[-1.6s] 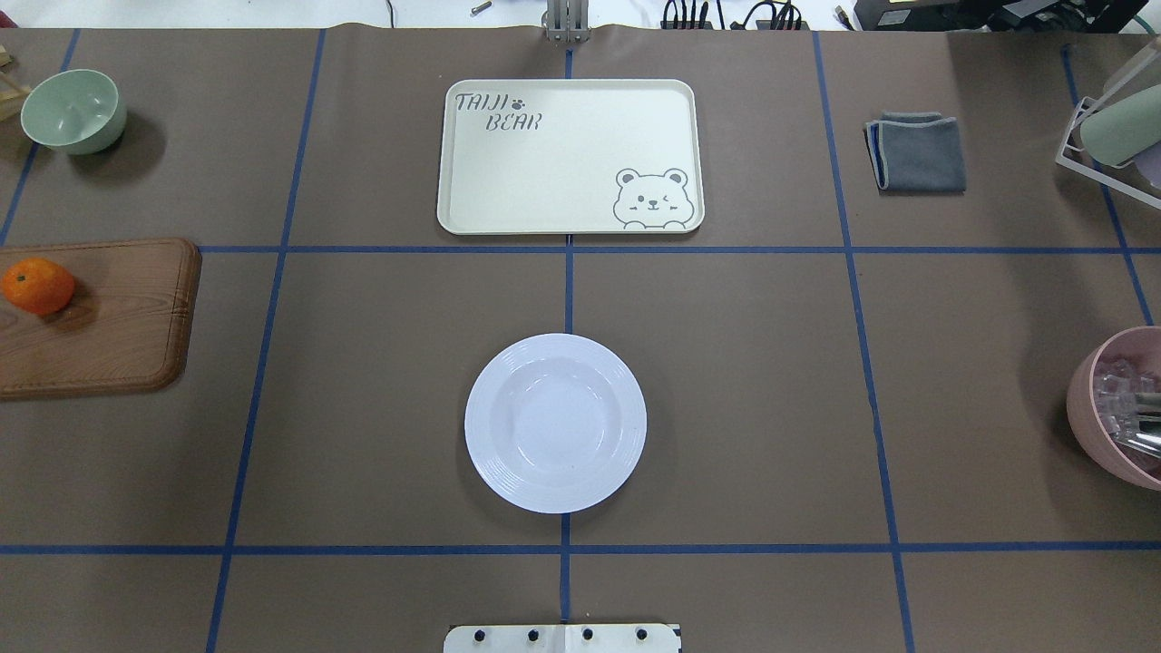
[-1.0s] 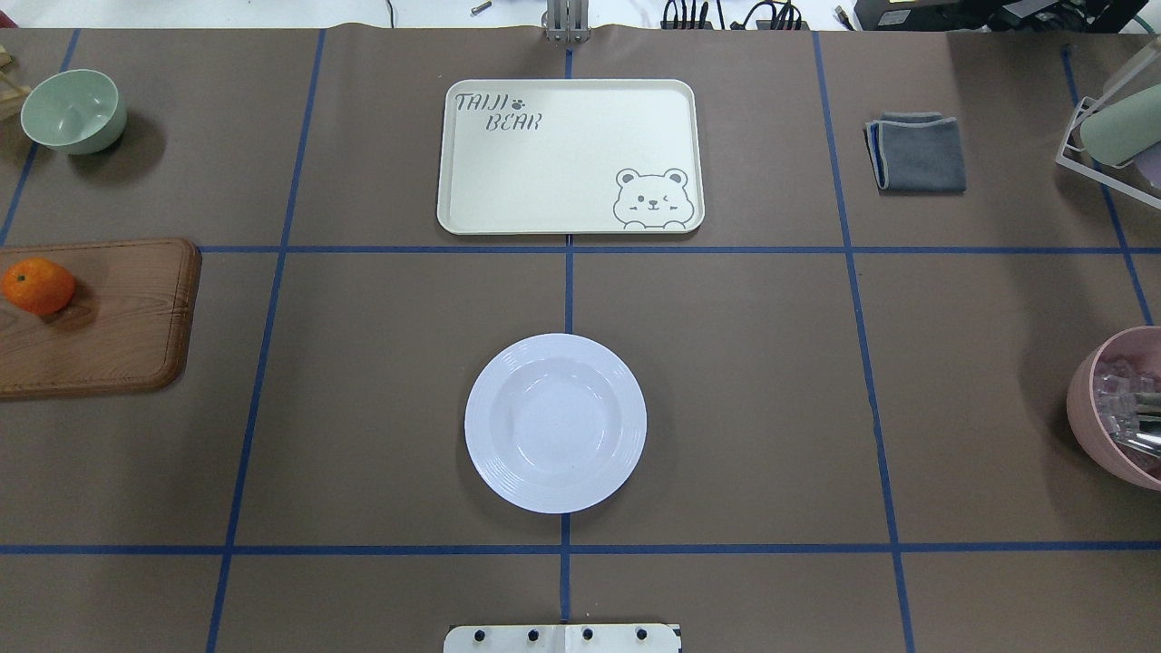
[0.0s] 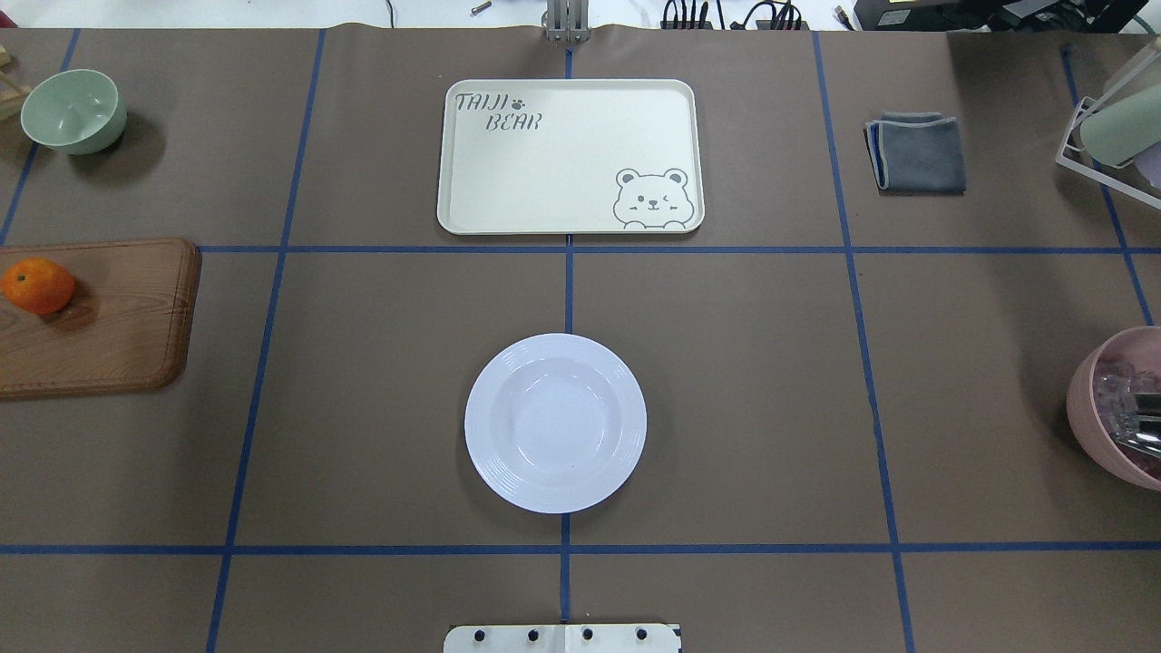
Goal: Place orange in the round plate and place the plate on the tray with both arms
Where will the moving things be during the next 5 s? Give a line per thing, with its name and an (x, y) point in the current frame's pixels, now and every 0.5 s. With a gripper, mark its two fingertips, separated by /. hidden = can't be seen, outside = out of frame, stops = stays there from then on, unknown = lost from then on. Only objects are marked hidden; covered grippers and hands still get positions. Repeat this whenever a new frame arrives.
orange: (38, 285) (38, 285) (38, 285) (38, 285) (38, 285) (85, 272) (215, 238) (345, 210) (486, 326) (546, 414) (547, 428)
robot's left gripper: outside outside outside/(43, 267) (12, 272)/(69, 288) (29, 285)/(78, 301) (72, 270)/(111, 283) (152, 187)/(199, 191) (330, 215)/(386, 210) (475, 331)/(532, 325) (523, 415)/(578, 412) (529, 437)/(594, 435)
robot's right gripper: (1147, 133)/outside (964, 176)/(1024, 180) (906, 232)/(966, 240) (904, 237)/(965, 244) (904, 238)/(965, 244) (900, 236)/(961, 242) (879, 232)/(938, 248) (840, 242)/(891, 270) (833, 270)/(879, 299) (828, 277)/(873, 306) (819, 279)/(864, 308)

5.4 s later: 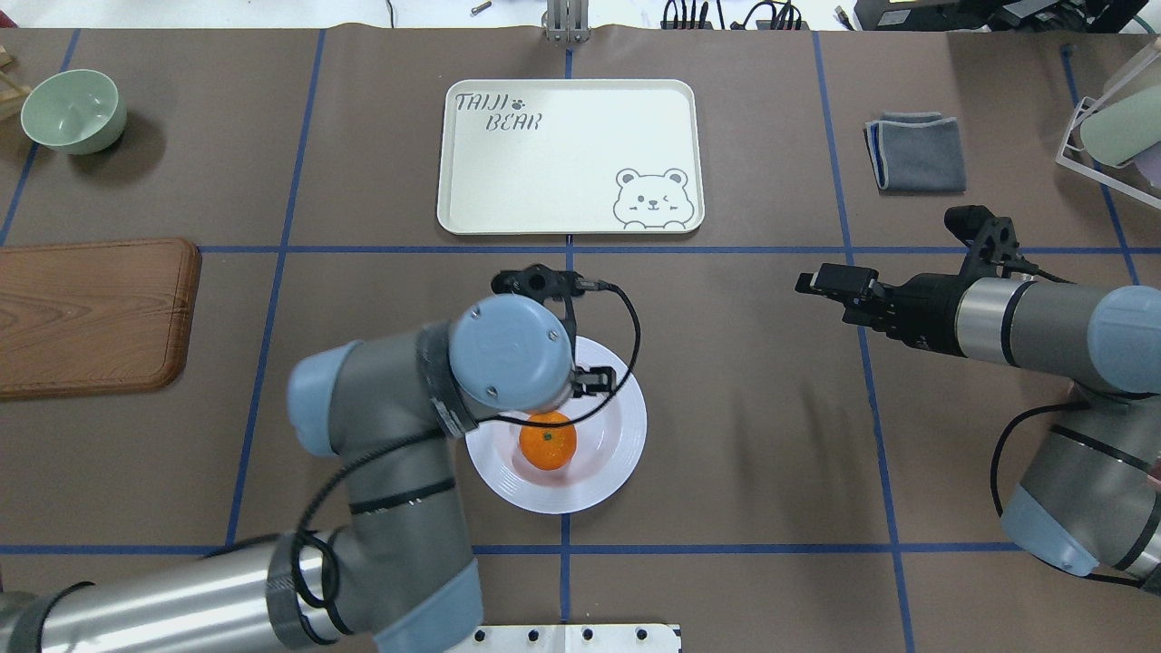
orange: (548, 439) (548, 439) (548, 439) (548, 439) (548, 439) (539, 433) (533, 422) (528, 369) (520, 292) (521, 201) (559, 109)
white round plate: (555, 423) (555, 423) (555, 423) (555, 423) (555, 423) (547, 415) (544, 404) (541, 370) (534, 323) (541, 228) (577, 120)
robot's left gripper: (519, 389)/(592, 391) (341, 244)/(414, 254) (148, 185)/(221, 202) outside outside outside outside outside outside outside outside
robot's right gripper: (804, 283)/(849, 311) (761, 308)/(802, 343) (668, 353)/(708, 392) (629, 410)/(675, 445) (609, 447)/(655, 480) (597, 457)/(615, 470) (605, 433)/(609, 437) (607, 409)/(608, 411) (591, 330)/(592, 332) (614, 205)/(614, 208) (613, 153)/(614, 156)

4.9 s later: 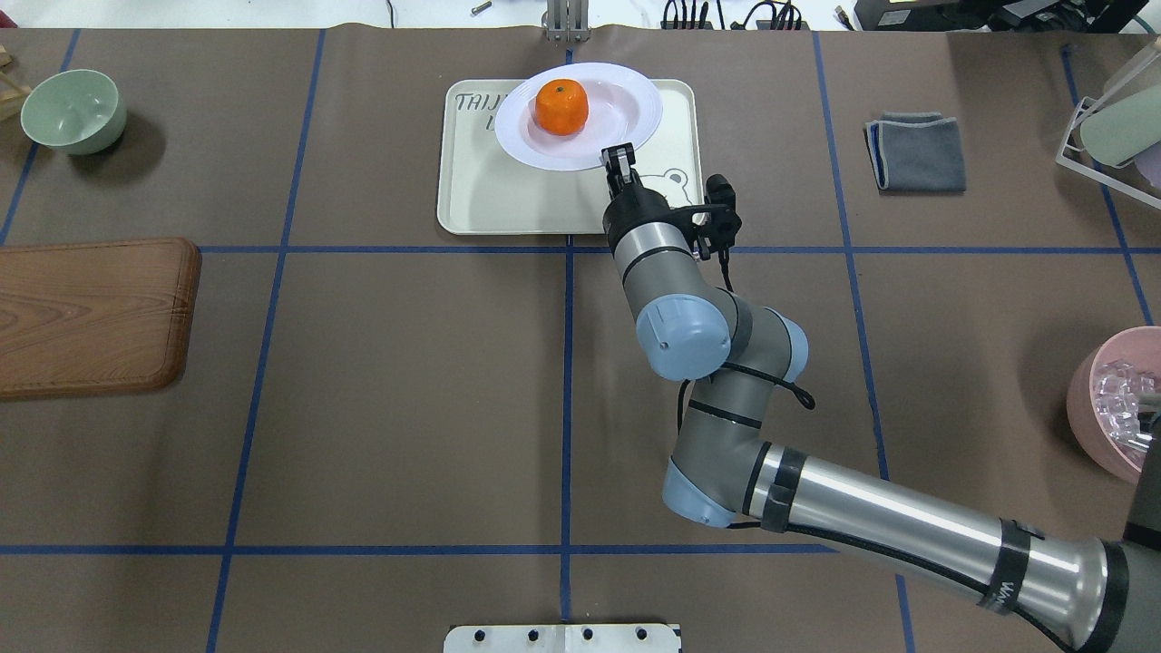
orange: (561, 107) (552, 122) (547, 134) stops
white round plate: (579, 118) (568, 135) (560, 148) stops
robot's right gripper: (614, 155)/(615, 158) (604, 161)/(604, 164) (581, 194)/(594, 212) (615, 226)/(669, 248) (733, 208)/(798, 204) (908, 144)/(978, 122) (1120, 123)/outside outside outside outside outside

